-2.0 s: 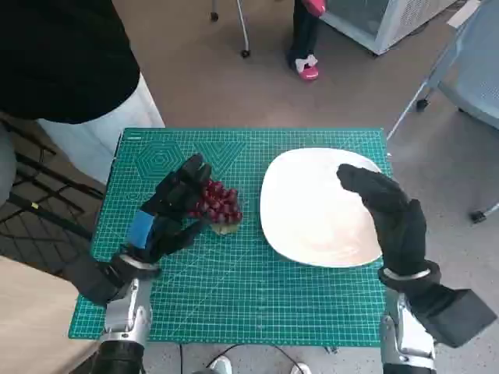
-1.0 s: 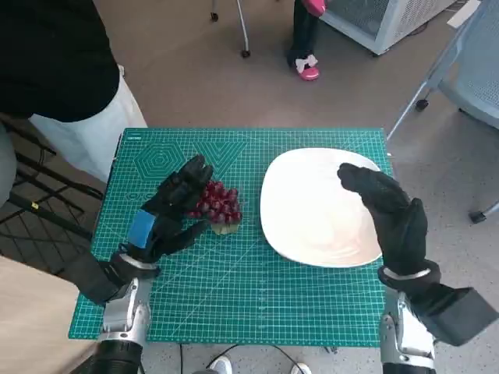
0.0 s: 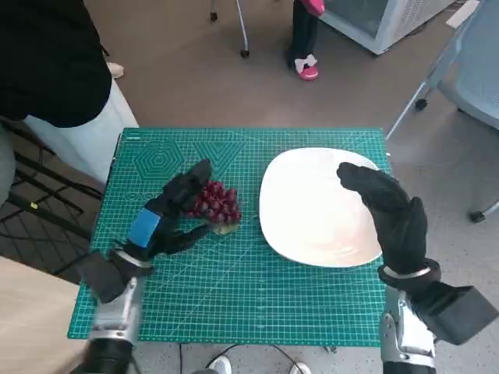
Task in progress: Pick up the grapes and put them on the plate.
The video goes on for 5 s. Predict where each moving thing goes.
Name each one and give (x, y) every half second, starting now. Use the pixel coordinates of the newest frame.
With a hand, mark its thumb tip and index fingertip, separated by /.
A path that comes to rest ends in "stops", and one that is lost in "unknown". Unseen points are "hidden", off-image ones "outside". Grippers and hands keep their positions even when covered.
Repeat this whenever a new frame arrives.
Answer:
left black-gloved robot hand: (211, 226)/(208, 164) (205, 229)/(201, 160) (202, 228)/(208, 159) (203, 228)/(214, 162) (204, 227)/(216, 166) (206, 224)/(215, 166) (209, 220)/(219, 165) (211, 220)/(221, 166) (210, 219)/(221, 168) (207, 213)/(225, 176) (203, 209)/(227, 182)

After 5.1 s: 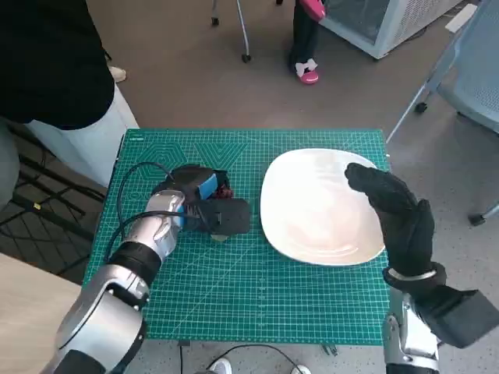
bunch of red grapes: (210, 207) (210, 207) (210, 207) (208, 206) (202, 199) (194, 196) (190, 197) (191, 196) (192, 196) (196, 192) (208, 166)
left black-gloved robot hand: (203, 209)/(227, 183) (202, 209)/(226, 183) (202, 209)/(225, 183) (199, 206)/(223, 182) (194, 200)/(219, 179) (188, 199)/(217, 177) (184, 199)/(216, 176) (186, 199)/(218, 176) (186, 199)/(220, 177) (190, 194)/(225, 171) (201, 168)/(235, 146)

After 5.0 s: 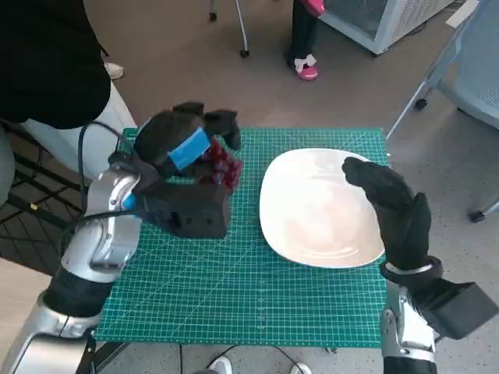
bunch of red grapes: (208, 166) (228, 157) (249, 148) (291, 148) (310, 161) (312, 164) (310, 180) (308, 195) (306, 201) stops
left black-gloved robot hand: (201, 168)/(235, 146) (223, 158)/(261, 138) (245, 148)/(286, 129) (288, 146)/(330, 130) (309, 157)/(352, 147) (311, 161)/(352, 153) (314, 168)/(355, 140) (317, 176)/(358, 127) (298, 175)/(343, 118) (265, 166)/(290, 101) (227, 167)/(232, 105)
right black-gloved robot hand: (420, 195)/(346, 161) (423, 195)/(348, 160) (425, 195)/(350, 159) (439, 201)/(365, 161) (448, 207)/(375, 162) (451, 212)/(380, 164) (444, 210)/(374, 163) (437, 207)/(369, 162) (431, 206)/(364, 162) (426, 204)/(358, 161) (421, 201)/(353, 160)

